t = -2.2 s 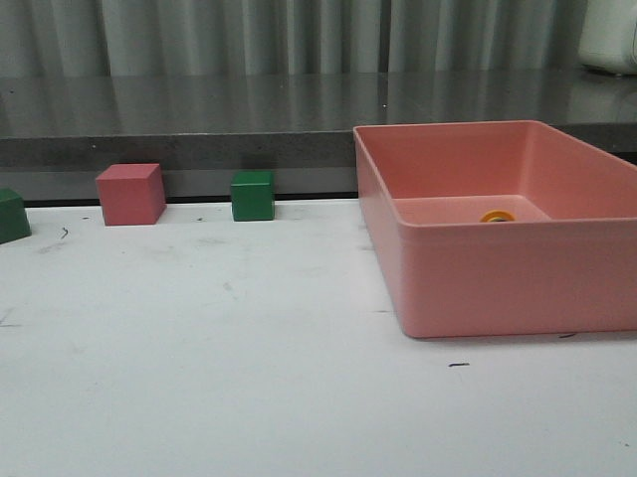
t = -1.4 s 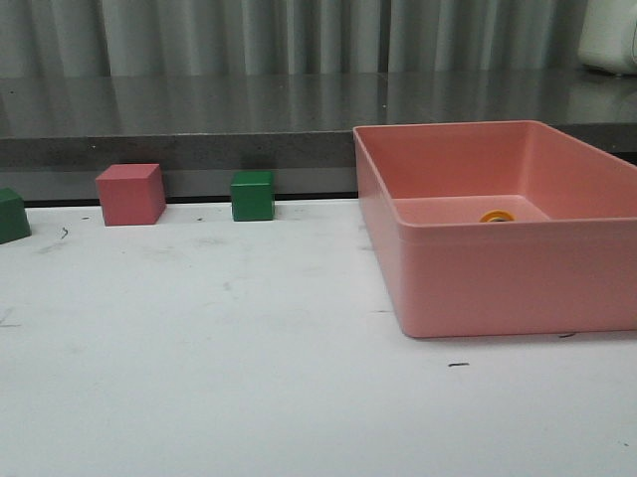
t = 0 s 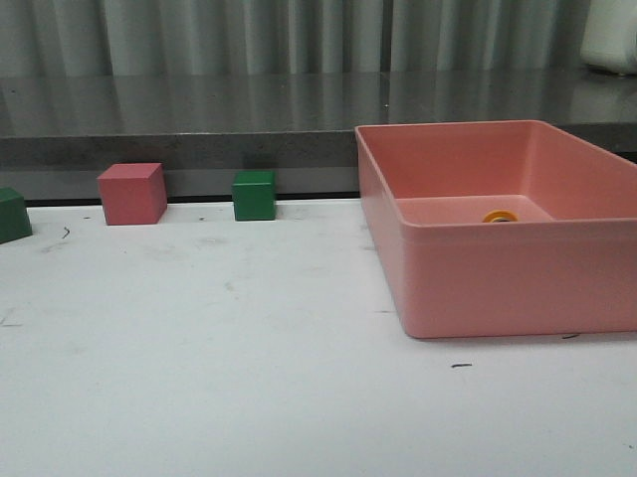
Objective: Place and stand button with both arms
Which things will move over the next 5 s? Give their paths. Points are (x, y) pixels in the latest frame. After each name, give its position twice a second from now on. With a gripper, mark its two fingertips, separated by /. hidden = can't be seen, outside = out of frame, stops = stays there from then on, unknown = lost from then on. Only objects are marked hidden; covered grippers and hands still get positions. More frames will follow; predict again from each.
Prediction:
yellow-capped push button: (509, 247) (509, 247) (509, 247) (509, 247) (509, 247) (509, 247) (509, 245) (517, 115) (353, 102) (220, 201) (231, 284)
robot's right gripper: outside outside outside (572, 93)/outside (472, 200)/(544, 212) (465, 242)/(531, 249) (483, 252)/(522, 256) (485, 126)/(528, 131) (295, 73)/(341, 79) (188, 245)/(235, 243) (204, 307)/(248, 303)

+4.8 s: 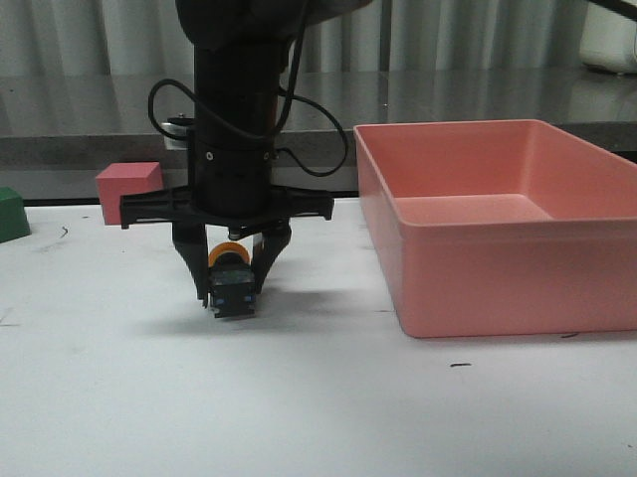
robot's left gripper: outside outside outside outside outside outside outside outside outside (50, 189)/(144, 177) (145, 249)/(231, 236)
robot's right gripper: (204, 297)/(248, 293) (198, 306)/(252, 301) (205, 215)/(218, 215) (206, 63)/(206, 63) outside outside outside stops

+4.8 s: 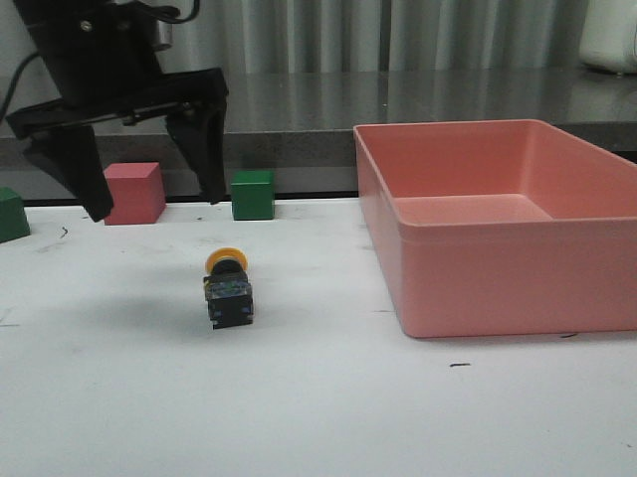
yellow-capped push button: (229, 289) (229, 289) (229, 289) (229, 289) (219, 261) (178, 178) (156, 149) (173, 192) (183, 228) (179, 245) (177, 260)
robot's left gripper: (118, 226)/(207, 213) (196, 278)/(275, 270) (208, 291)/(272, 285) (215, 299)/(262, 295) (222, 297)/(258, 294) (176, 161)/(212, 162) (142, 113)/(178, 115) (184, 170)/(215, 180) (192, 220)/(223, 231) (194, 245)/(224, 256) (190, 255)/(221, 266)

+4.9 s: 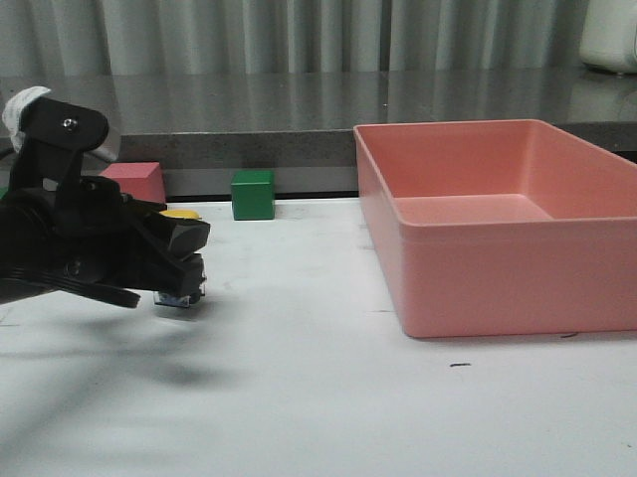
yellow-capped push button: (178, 258) (173, 270) (170, 275) stops
robot's left gripper: (192, 250)/(222, 261) (185, 267)/(219, 279) (171, 254)/(221, 273) (67, 133)/(130, 140) outside stops

